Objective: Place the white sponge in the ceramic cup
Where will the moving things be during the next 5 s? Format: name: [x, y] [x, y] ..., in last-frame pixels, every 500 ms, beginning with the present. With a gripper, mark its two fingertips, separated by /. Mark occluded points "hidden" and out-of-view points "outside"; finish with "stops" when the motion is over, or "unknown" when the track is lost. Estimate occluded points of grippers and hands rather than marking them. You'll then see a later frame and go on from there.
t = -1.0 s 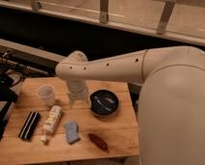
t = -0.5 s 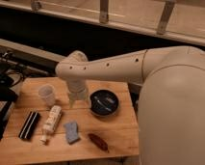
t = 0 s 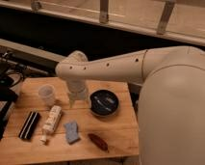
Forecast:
robot's right gripper: [71, 109]/[91, 106] [71, 109]/[91, 106] [71, 109]/[91, 106] [70, 110]/[90, 107] [70, 112]/[90, 109] [69, 115]/[89, 110] [69, 118]/[89, 113] [69, 121]/[89, 116] [68, 125]/[88, 119] [67, 128]/[87, 122] [66, 131]/[86, 124]

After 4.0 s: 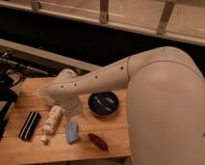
robot's right gripper: [68, 125]/[88, 119] [67, 128]/[87, 122] [66, 131]/[86, 124] [66, 132]/[84, 125] [64, 125]/[83, 116] [63, 122]/[82, 114] [66, 113]/[87, 107] [69, 97]/[92, 91] [68, 101]/[90, 95] [65, 108]/[88, 101] [64, 113]/[85, 106]

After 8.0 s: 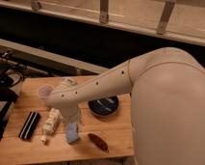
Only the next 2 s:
robot's right gripper: [64, 131]/[84, 124] [60, 132]/[80, 125] [58, 136]/[77, 129] [60, 137]/[78, 130] [64, 135]/[82, 128]

